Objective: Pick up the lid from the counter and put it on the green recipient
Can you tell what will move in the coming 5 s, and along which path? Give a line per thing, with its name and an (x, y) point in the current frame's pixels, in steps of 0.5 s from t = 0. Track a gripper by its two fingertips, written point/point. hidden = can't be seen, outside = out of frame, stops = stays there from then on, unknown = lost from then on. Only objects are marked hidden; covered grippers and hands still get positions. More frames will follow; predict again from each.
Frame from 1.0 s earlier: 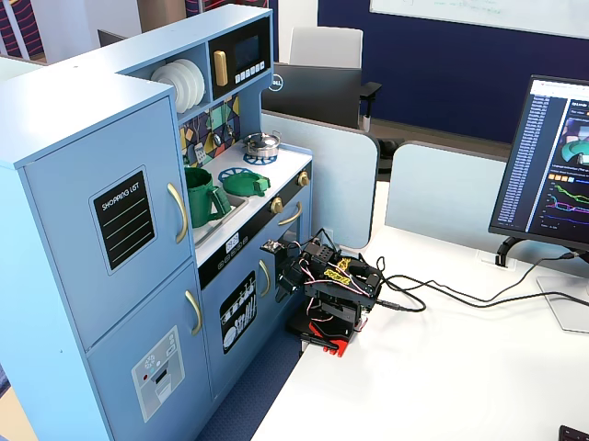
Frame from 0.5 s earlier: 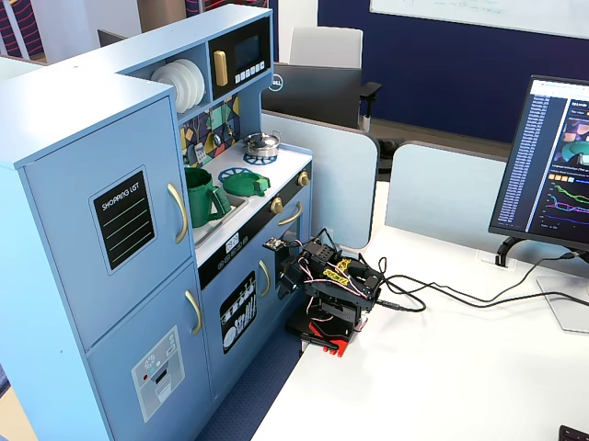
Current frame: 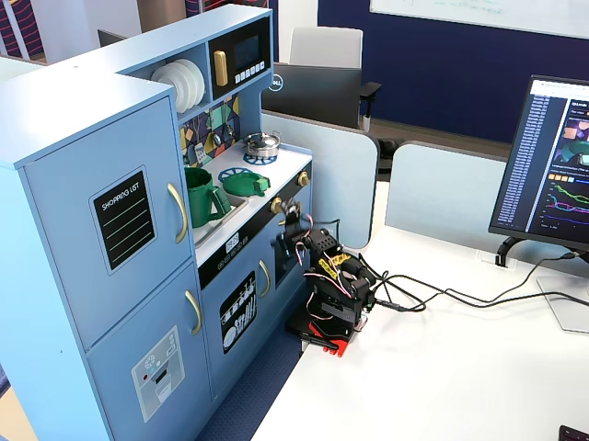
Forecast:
green lid: (246, 184) (246, 184) (246, 184) (246, 184) (240, 175) (216, 158) (198, 167) (194, 171) stops
black robot gripper: (273, 245)/(271, 242) (260, 196)/(258, 192) (259, 189)/(253, 184) (258, 186)/(245, 186) (252, 179)/(247, 176) (229, 163)/(224, 159) (211, 169)/(206, 165) (208, 171)/(201, 169) (211, 169)/(200, 173) (215, 167)/(199, 176) (236, 193)/(224, 200)

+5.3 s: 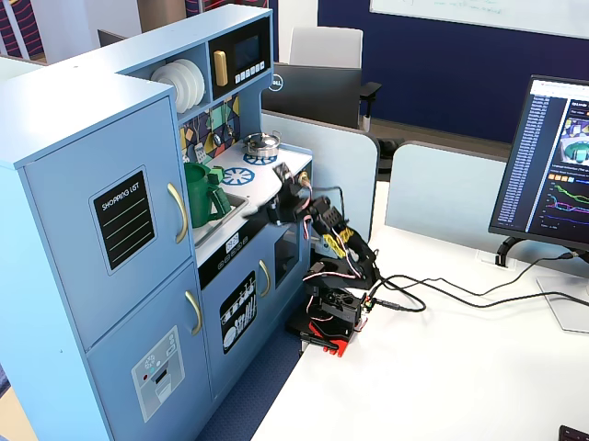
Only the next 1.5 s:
black robot gripper: (252, 212)/(243, 217) (273, 281)/(270, 280) (279, 300)/(277, 298) (279, 300)/(277, 298)

